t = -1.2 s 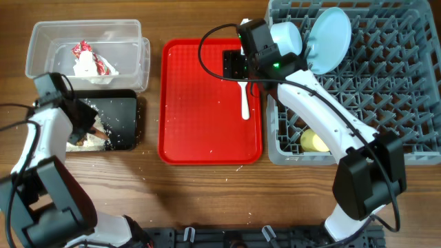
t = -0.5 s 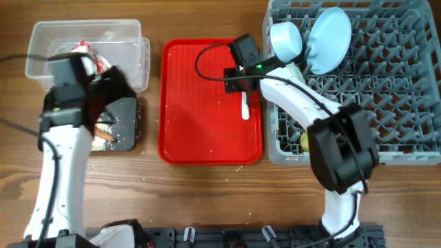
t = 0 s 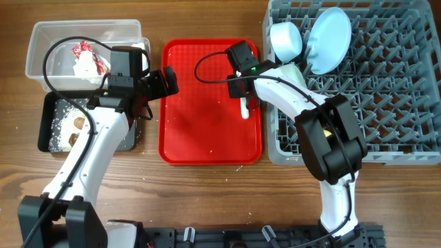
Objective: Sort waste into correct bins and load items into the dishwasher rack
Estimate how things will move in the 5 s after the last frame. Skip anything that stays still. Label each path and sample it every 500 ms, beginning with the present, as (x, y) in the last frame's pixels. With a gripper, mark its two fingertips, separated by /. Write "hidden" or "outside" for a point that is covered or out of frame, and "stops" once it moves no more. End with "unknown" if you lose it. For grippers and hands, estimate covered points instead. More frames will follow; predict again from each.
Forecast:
white plastic utensil: (244, 92) (281, 98) (318, 104) (332, 107) stops
robot's left gripper: (143, 84)/(175, 76) (143, 84)/(175, 77) (143, 84)/(175, 77) (143, 84)/(175, 77) (143, 84)/(175, 77) (143, 84)/(175, 77) (143, 84)/(175, 77) (141, 86)/(173, 78) (115, 124)/(147, 117) (113, 134)/(144, 128) (113, 134)/(144, 128)
robot's right gripper: (239, 88)/(245, 87) (241, 67)/(243, 67) (341, 94)/(342, 95) (333, 79)/(349, 111) (339, 108)/(376, 120) (321, 117)/(357, 118) (316, 125)/(350, 125) stops

